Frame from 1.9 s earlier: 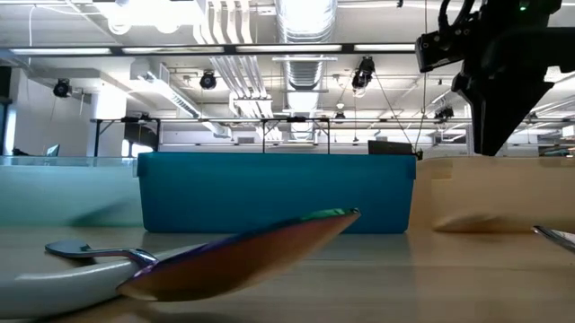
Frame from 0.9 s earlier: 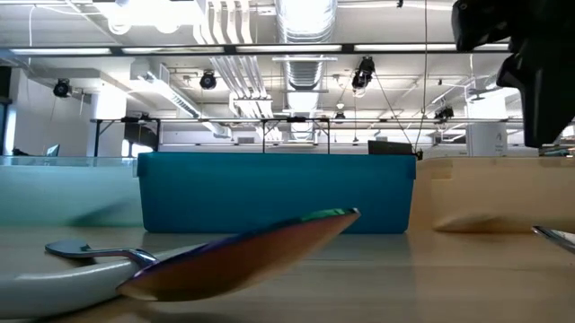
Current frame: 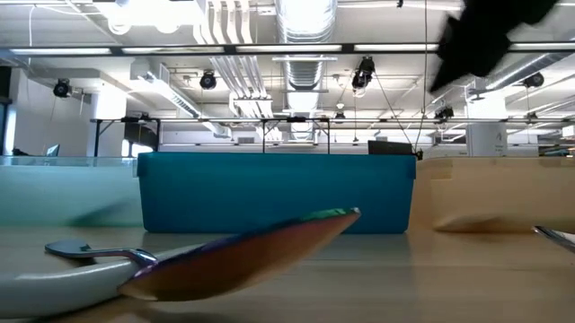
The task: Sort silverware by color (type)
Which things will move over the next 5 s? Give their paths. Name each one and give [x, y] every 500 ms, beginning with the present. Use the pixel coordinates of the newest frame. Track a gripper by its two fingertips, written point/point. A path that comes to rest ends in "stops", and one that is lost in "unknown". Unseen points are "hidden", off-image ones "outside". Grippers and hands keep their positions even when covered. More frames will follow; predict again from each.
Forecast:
gray-handled utensil: hidden hidden hidden hidden hidden [267, 7] [282, 52] [289, 144] hidden hidden hidden
robot's left gripper: outside outside outside outside outside outside outside outside outside [45, 50]/[18, 33] outside
robot's right gripper: [436, 82]/[432, 93] outside outside outside outside outside [279, 47]/[280, 47] [297, 169]/[297, 169] [292, 145]/[297, 146] [305, 60]/[306, 76] [374, 28]/[366, 57]

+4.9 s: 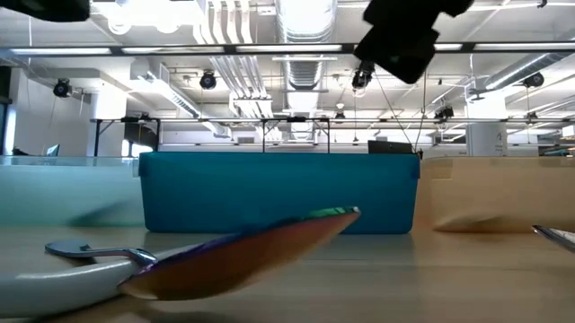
robot's left gripper: outside outside outside outside outside [102, 81]/[102, 81] [103, 134]/[103, 135] [130, 113]/[133, 110] [158, 97]/[162, 90] [158, 104]/[163, 104] [150, 120]/[157, 122]
robot's right gripper: [364, 31]/[358, 59] [418, 11]/[405, 47] [405, 17]/[395, 51] [402, 20]/[393, 53] [402, 21]/[393, 53] outside/[401, 19] [443, 7]/[433, 39] [373, 71]/[373, 85] [310, 127]/[310, 130] [284, 164]/[283, 162] [273, 182]/[272, 180]

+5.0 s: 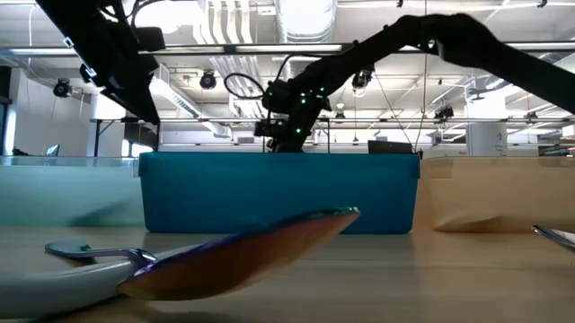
green-handled spoon: hidden hidden hidden hidden hidden hidden hidden [348, 131] [424, 135] [476, 149] hidden
robot's left gripper: [150, 120]/[157, 122] [149, 124]/[157, 127] [149, 124]/[156, 127] [149, 124]/[156, 128] [149, 124]/[156, 128] [149, 124]/[156, 128] [149, 124]/[156, 127] [149, 124]/[156, 128] [151, 127]/[158, 129] [166, 139]/[171, 141] [193, 149]/[199, 148]
robot's right gripper: [273, 182]/[272, 180] [279, 193]/[276, 190] [280, 194]/[277, 191] [290, 203]/[285, 200] [301, 206]/[299, 205] [303, 190]/[303, 189] [333, 155]/[333, 156] [372, 129]/[373, 130] [448, 131]/[448, 133] [495, 143]/[493, 146] [520, 127]/[511, 140]

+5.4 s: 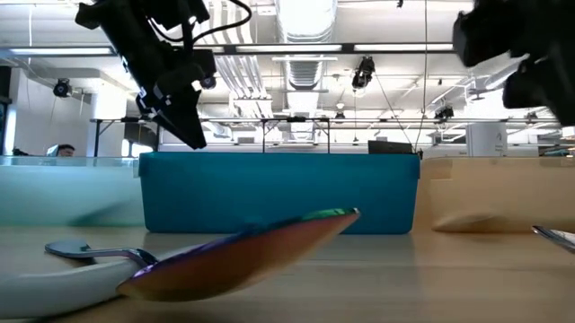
gray-handled utensil: hidden hidden hidden hidden hidden [351, 6] [345, 2] [319, 41] [283, 99] hidden hidden
robot's left gripper: [197, 147]/[202, 146] [206, 141]/[212, 139] [226, 123]/[232, 117] [224, 120]/[230, 113] [261, 56]/[262, 40] [329, 1]/outside outside [331, 39]/[333, 35] [268, 144]/[270, 143] [238, 166]/[242, 165] [230, 141]/[227, 134]
robot's right gripper: outside outside outside outside [499, 69]/[497, 71] outside outside outside [447, 41]/[442, 61] [564, 35]/[546, 69] [554, 73]/[538, 94]

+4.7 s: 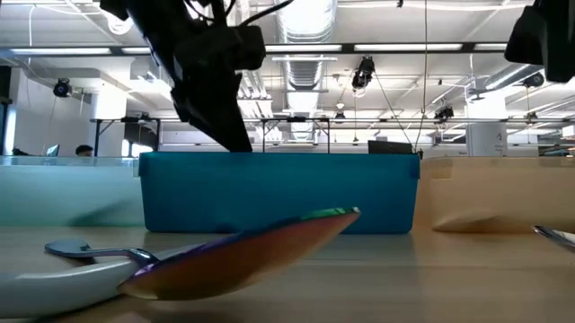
iridescent metal spoon: [205, 254] [205, 254] [205, 254] [206, 253] [208, 252] [208, 252] [221, 253] [214, 249] [184, 128] [144, 71] [81, 126]
gray-handled spoon: [117, 275] [117, 275] [117, 275] [118, 274] [122, 274] [123, 274] [125, 274] [130, 272] [134, 270] stops
dark blue plastic bin: [279, 193] [279, 193] [282, 193] [287, 193] [291, 192] stops
robot's left gripper: [244, 156]/[247, 154] [145, 136]/[124, 123] [144, 224]/[114, 221] [147, 253]/[109, 253] [154, 185]/[122, 180] [139, 173]/[98, 165] [152, 267]/[118, 277] [136, 269]/[133, 270] [150, 137]/[149, 137] [131, 56]/[131, 56] [96, 132]/[96, 132]
robot's right gripper: [573, 47]/[555, 77] [553, 74]/[534, 94] [541, 80]/[524, 98] [546, 94]/[528, 109] [546, 93]/[528, 109] [546, 93]/[528, 108] [546, 97]/[527, 111] [549, 111]/[529, 123] [550, 109]/[529, 121] [544, 109]/[523, 121] [506, 113]/[493, 121]

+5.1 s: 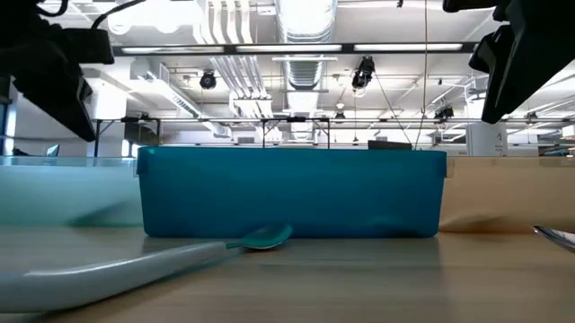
green-handled spoon: hidden hidden hidden hidden hidden hidden hidden hidden hidden [370, 114] [429, 100]
robot's left gripper: [94, 139]/[93, 139] [111, 127]/[110, 126] [123, 120]/[123, 120] [126, 110]/[126, 109] [124, 90]/[125, 88] [118, 88]/[118, 86] [112, 89]/[112, 87] [114, 89]/[114, 87] [115, 89]/[115, 87] [118, 100]/[119, 99] [139, 95]/[139, 93]
robot's right gripper: [500, 112]/[489, 120] [435, 111]/[435, 115] [359, 127]/[367, 127] [311, 149]/[321, 152] [290, 179]/[301, 184] [282, 194]/[294, 196] [285, 213]/[296, 212] [292, 211]/[295, 210] [289, 171]/[291, 171] [361, 116]/[362, 117] [453, 126]/[453, 126]

